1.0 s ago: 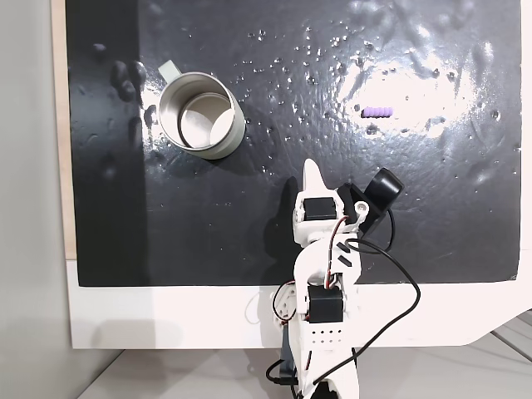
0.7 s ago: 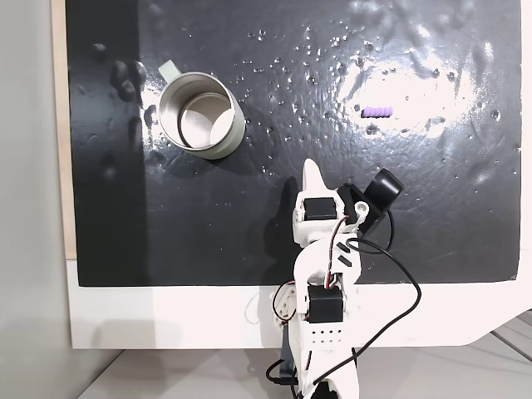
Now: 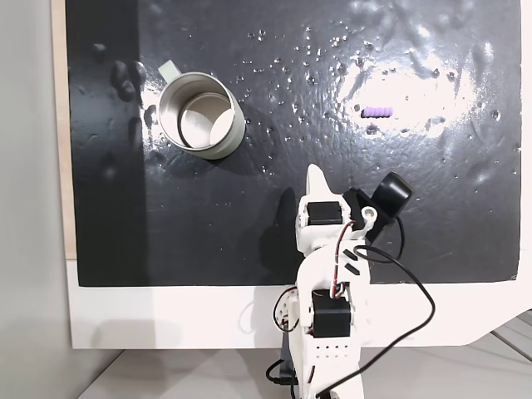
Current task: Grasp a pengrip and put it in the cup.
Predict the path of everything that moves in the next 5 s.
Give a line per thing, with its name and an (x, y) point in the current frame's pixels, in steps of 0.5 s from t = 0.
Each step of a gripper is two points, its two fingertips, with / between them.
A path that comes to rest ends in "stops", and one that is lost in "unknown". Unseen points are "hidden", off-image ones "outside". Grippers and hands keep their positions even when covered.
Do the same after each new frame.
purple pen grip: (377, 112) (377, 112) (377, 112) (377, 112) (377, 112) (378, 112) (382, 110) (363, 95) (290, 91) hidden hidden
gripper: (318, 169)/(318, 169) (356, 154)/(362, 132) (401, 134)/(412, 101) (375, 137)/(378, 106) (381, 123)/(384, 93) (382, 125)/(383, 106) (389, 124)/(389, 122) (387, 91)/(387, 89) (275, 95)/(274, 94) (205, 111)/(204, 110) (194, 114)/(169, 81)

